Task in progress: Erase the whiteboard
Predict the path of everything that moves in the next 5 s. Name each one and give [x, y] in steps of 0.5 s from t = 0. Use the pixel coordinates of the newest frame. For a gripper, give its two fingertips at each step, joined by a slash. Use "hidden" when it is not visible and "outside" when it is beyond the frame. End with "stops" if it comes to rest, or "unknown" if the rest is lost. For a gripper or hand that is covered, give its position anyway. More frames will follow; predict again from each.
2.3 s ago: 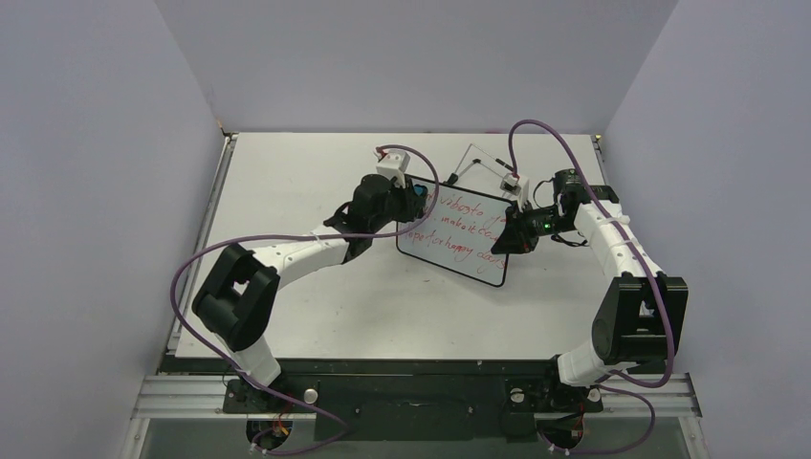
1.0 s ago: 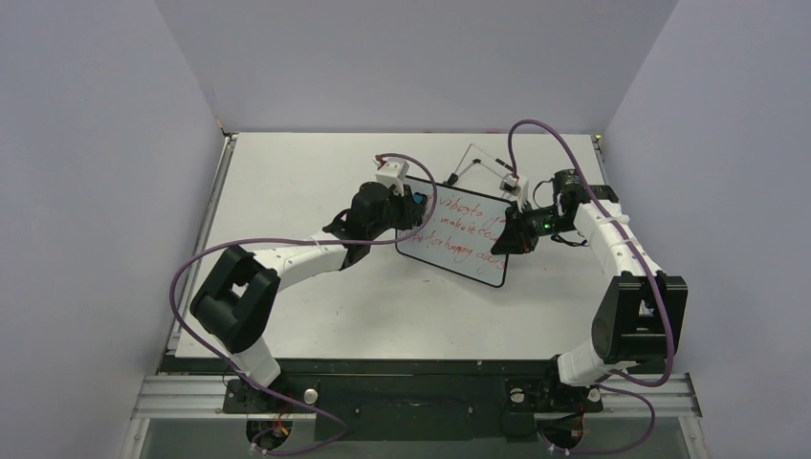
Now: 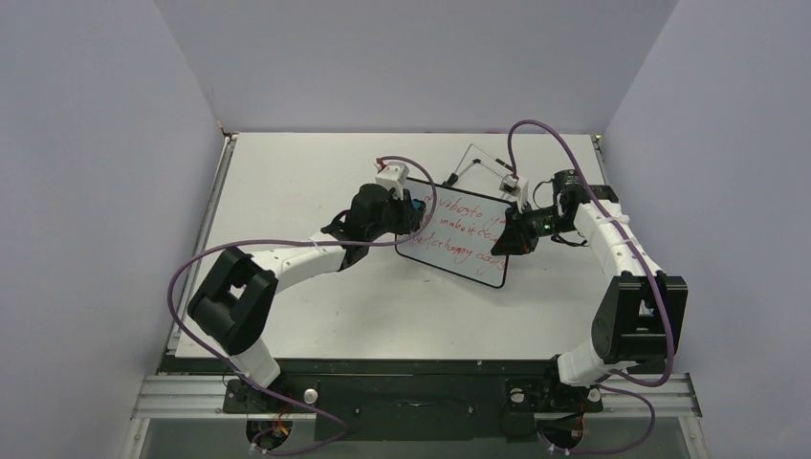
blue eraser: [418, 207] [421, 201] [423, 201] [425, 195] [422, 204] [423, 198] [425, 202] [416, 195] [417, 192] [429, 202] [430, 195]
robot's left gripper: [414, 212]/[419, 213] [426, 197]/[431, 199] [417, 209]/[422, 210] [422, 198]/[428, 199] [416, 211]/[422, 212] [418, 191]/[423, 192] [423, 215]/[428, 216] [407, 196]/[413, 197] [422, 199]/[428, 199] [429, 209]/[434, 209] [427, 199]/[433, 200]

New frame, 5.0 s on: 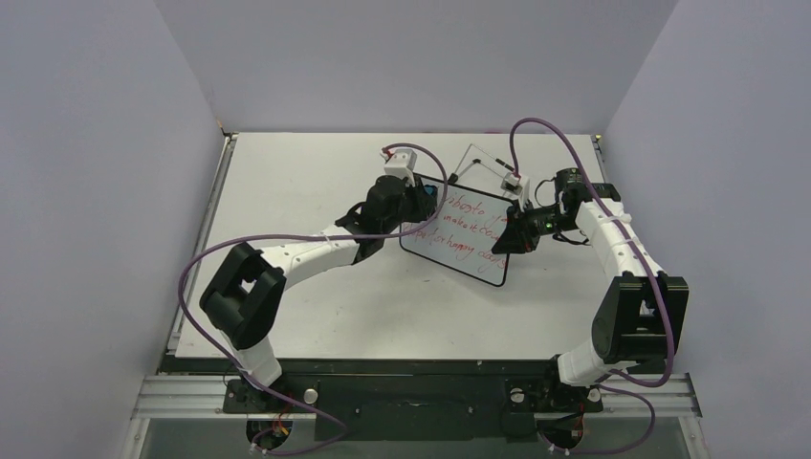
blue eraser: [430, 194] [432, 193] [435, 193] [435, 193] [434, 196] [434, 199] [438, 207] [436, 206] [435, 194] [441, 199] [445, 202]
robot's left gripper: [428, 199]/[434, 199] [429, 199]/[435, 200] [434, 196]/[440, 197] [421, 192]/[427, 193] [428, 197]/[434, 198] [427, 204]/[433, 205] [435, 208]/[440, 209] [432, 211]/[438, 213] [433, 199]/[439, 201] [433, 216]/[439, 217] [441, 207]/[447, 209]

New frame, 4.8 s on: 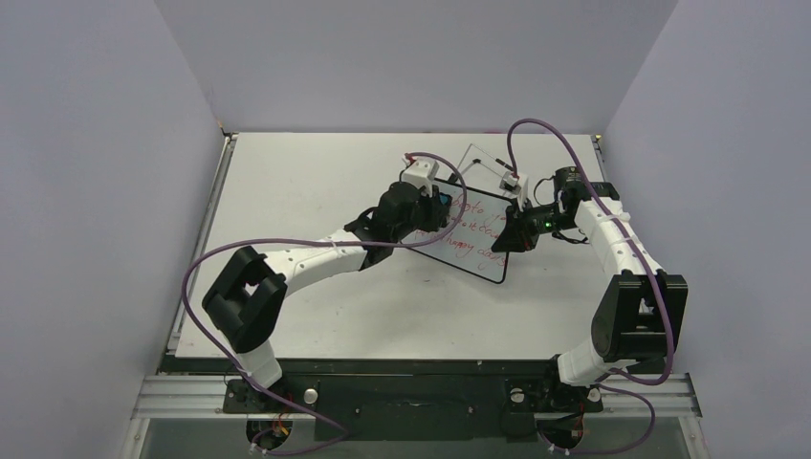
blue eraser: [445, 202] [445, 202] [445, 188] [441, 206] [445, 203] [447, 200] [449, 196] [451, 192] [443, 200] [439, 209] [454, 188]
robot's left gripper: [441, 207]/[447, 209] [439, 205]/[444, 207] [441, 194]/[447, 195] [434, 212]/[440, 214] [443, 209]/[449, 210] [443, 206]/[448, 207] [446, 201]/[452, 202] [446, 199]/[452, 201] [443, 200]/[449, 202] [432, 218]/[437, 220] [457, 189]/[463, 191]

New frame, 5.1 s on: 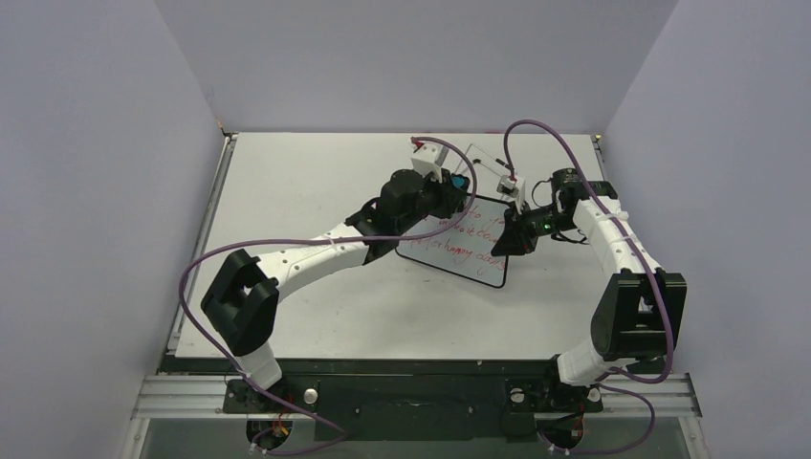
blue eraser: [459, 183] [441, 203] [402, 191] [414, 196] [439, 202] [446, 205] [446, 201] [452, 196] [442, 201] [450, 212] [447, 212]
robot's left gripper: [457, 189]/[462, 191] [440, 209]/[446, 211] [402, 197]/[408, 197] [396, 200]/[402, 200] [442, 212]/[448, 214] [445, 210]/[451, 211] [439, 213]/[445, 213] [455, 193]/[461, 193] [441, 214]/[447, 215] stops

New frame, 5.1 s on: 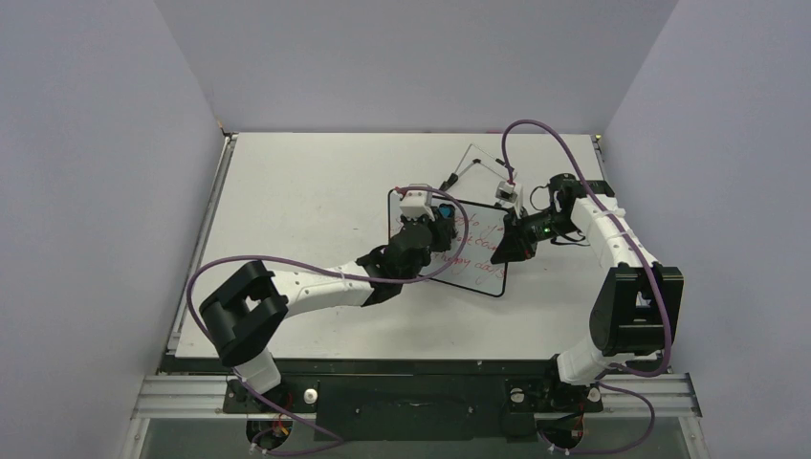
blue eraser: [446, 212] [452, 207] [440, 207] [450, 199] [460, 195] [458, 207] [460, 206] [459, 217] [451, 194] [453, 197] [457, 206]
robot's left gripper: [445, 219]/[451, 219] [446, 210]/[452, 211] [435, 214]/[442, 213] [448, 204]/[455, 204] [456, 203]/[463, 203] [452, 211]/[458, 212] [454, 210]/[460, 212] [452, 224]/[458, 225] [444, 195]/[451, 196] [467, 230]/[474, 231] [454, 216]/[460, 218]

